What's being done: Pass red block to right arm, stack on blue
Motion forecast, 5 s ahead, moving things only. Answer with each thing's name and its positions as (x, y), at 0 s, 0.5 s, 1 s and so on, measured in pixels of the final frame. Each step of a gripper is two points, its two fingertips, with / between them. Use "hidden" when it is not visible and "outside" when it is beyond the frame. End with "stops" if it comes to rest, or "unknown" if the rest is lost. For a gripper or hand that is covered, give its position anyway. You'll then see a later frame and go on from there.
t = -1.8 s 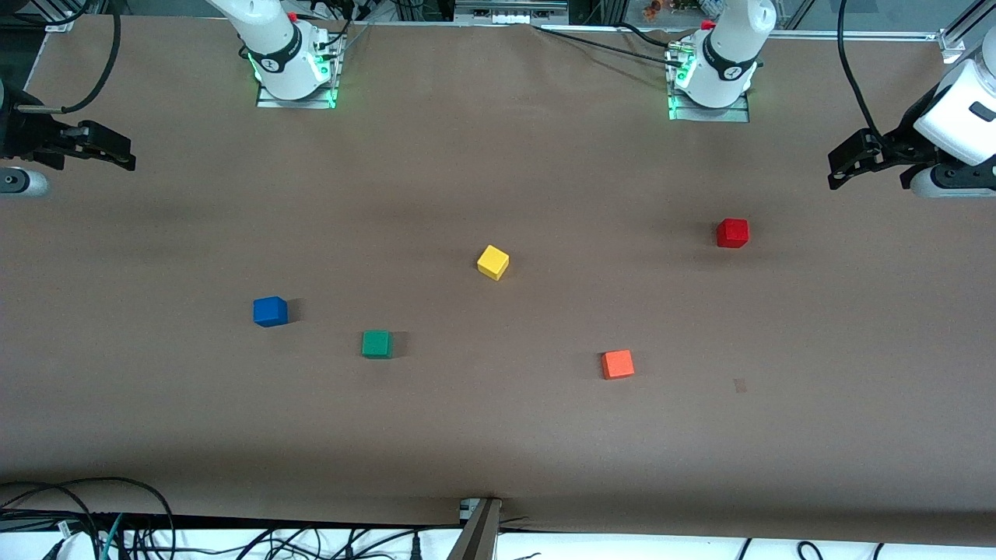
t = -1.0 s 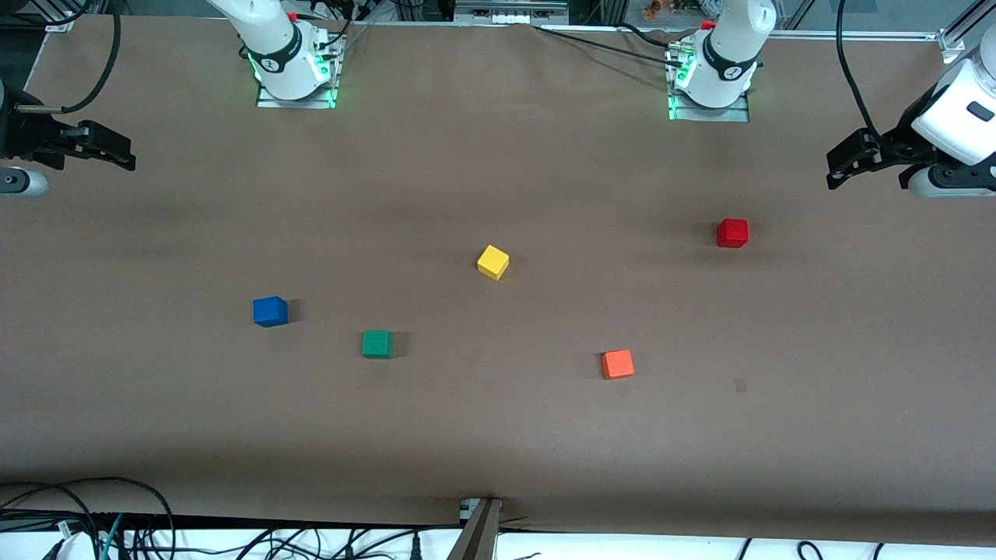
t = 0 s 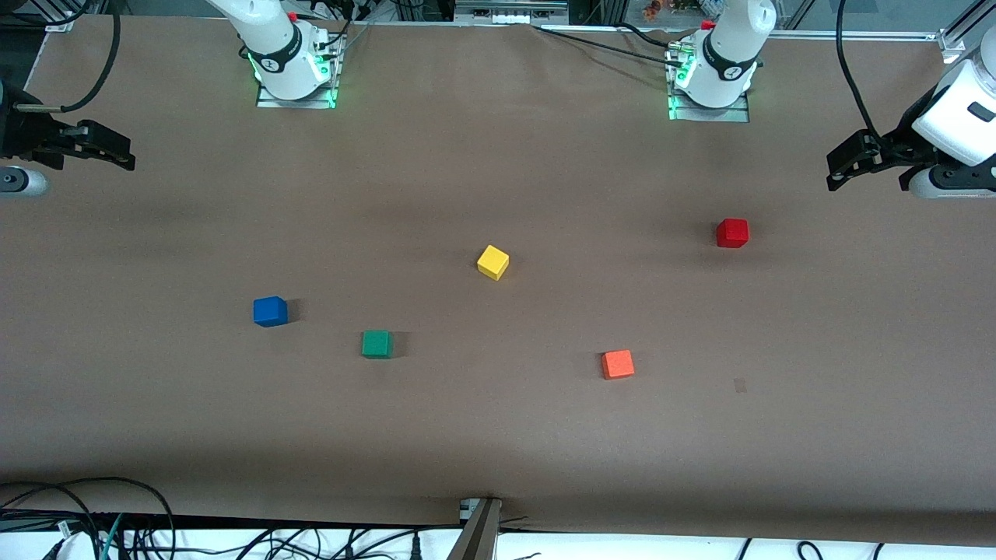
red block: (733, 233) (733, 233) (733, 233) (733, 233) (733, 233) (733, 233) (733, 233) (733, 233) (731, 233) (725, 240) (709, 248)
robot's left gripper: (831, 184)/(897, 184) (819, 180)/(883, 180) (791, 180)/(849, 183) (765, 201)/(815, 206) (735, 218)/(780, 223) (716, 226)/(757, 233) (721, 232)/(760, 239) (717, 229)/(756, 236) (717, 230)/(742, 235) (718, 230)/(739, 238) (707, 238)/(722, 257)
robot's right gripper: (65, 164)/(130, 165) (63, 164)/(129, 165) (63, 164)/(129, 165) (63, 165)/(128, 166) (65, 166)/(130, 167) (88, 178)/(151, 177) (99, 183)/(161, 181) (103, 185)/(165, 182) (105, 185)/(167, 182) (135, 186)/(196, 180) (176, 192)/(230, 182)

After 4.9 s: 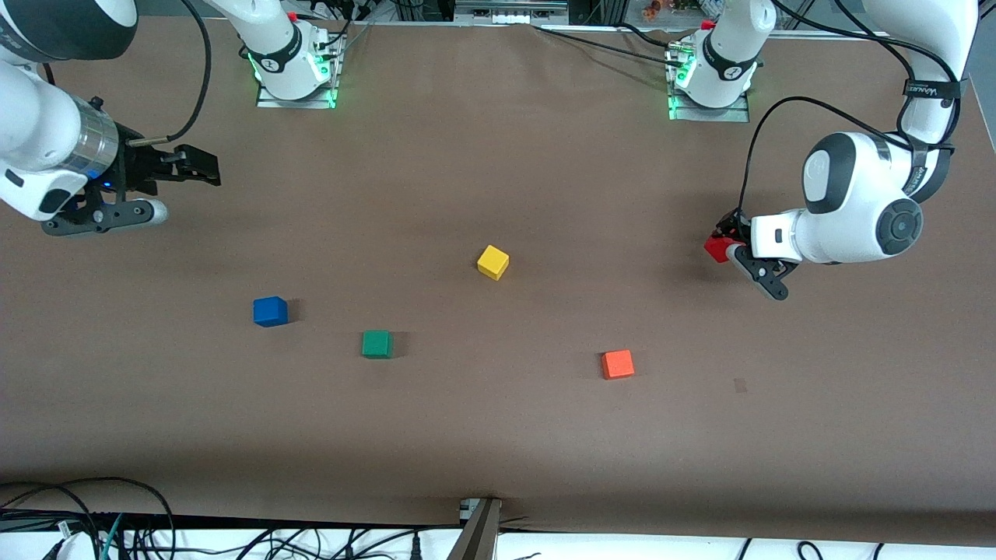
red block: (721, 246) (669, 257) (617, 269) (565, 280) (512, 275) (468, 271) (465, 273) (458, 275) (427, 279) (388, 285) (306, 298)
robot's left gripper: (714, 235)/(731, 253) (674, 248)/(681, 272) (637, 259)/(640, 287) (561, 265)/(561, 295) (497, 258)/(498, 288) (463, 254)/(465, 285) (461, 257)/(463, 288) (461, 254)/(464, 294) (470, 251)/(474, 306) (504, 260)/(509, 319) (508, 242)/(514, 300)
robot's right gripper: (159, 189)/(216, 180) (256, 227)/(297, 216) (348, 258)/(371, 254) (410, 268)/(426, 269) (445, 270)/(456, 276) (454, 267)/(463, 275) (459, 268)/(466, 275) (462, 269)/(468, 274) (448, 273)/(456, 277) (381, 287)/(397, 286) (288, 303)/(312, 298)

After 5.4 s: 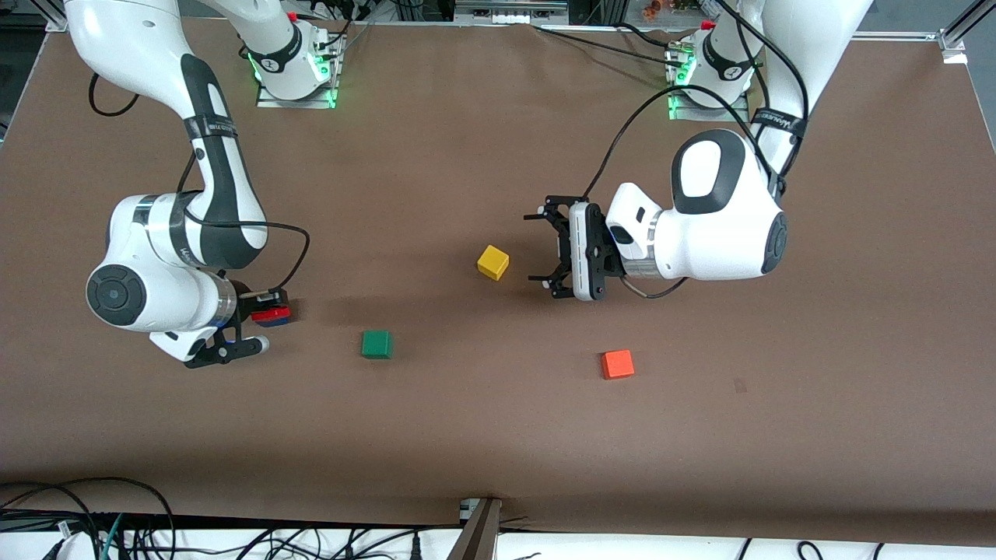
robot's left gripper: (528, 219)/(532, 273) (585, 201)/(596, 250) (692, 212)/(723, 259) (786, 229)/(834, 268) (832, 194)/(895, 202) (860, 179)/(926, 180) (843, 199)/(908, 199) (835, 200)/(899, 201) stops
robot's right gripper: (254, 309)/(280, 304) (241, 314)/(268, 309) (242, 313)/(268, 308) (245, 307)/(270, 303) (245, 304)/(270, 300) (245, 305)/(270, 301) (245, 304)/(271, 301) (245, 304)/(271, 301) (230, 308)/(274, 301) (200, 291)/(248, 284) (149, 260)/(203, 252)

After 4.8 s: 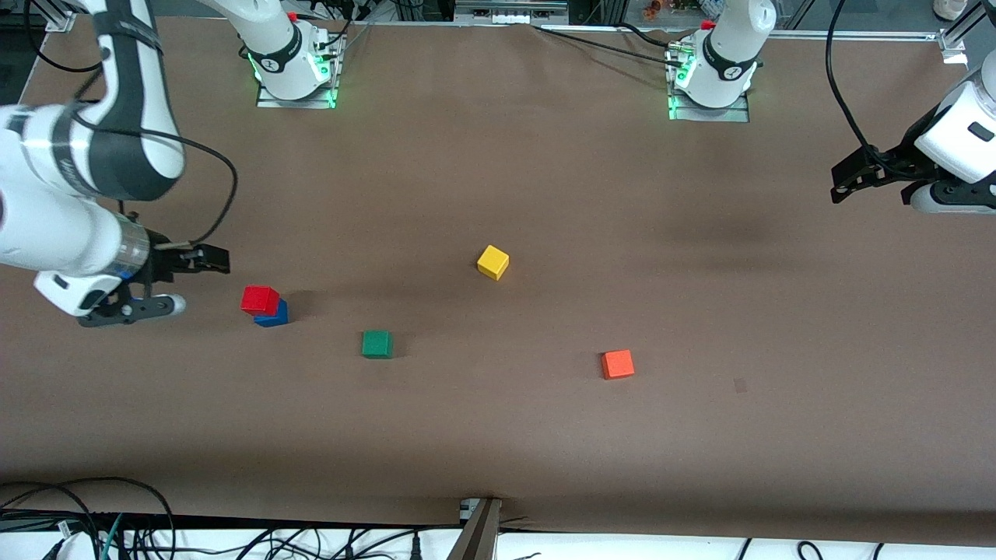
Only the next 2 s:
robot's right gripper: (174, 276)/(225, 269) (122, 236)/(179, 229) (71, 199)/(135, 192) (21, 159)/(90, 154) (46, 145)/(116, 141)

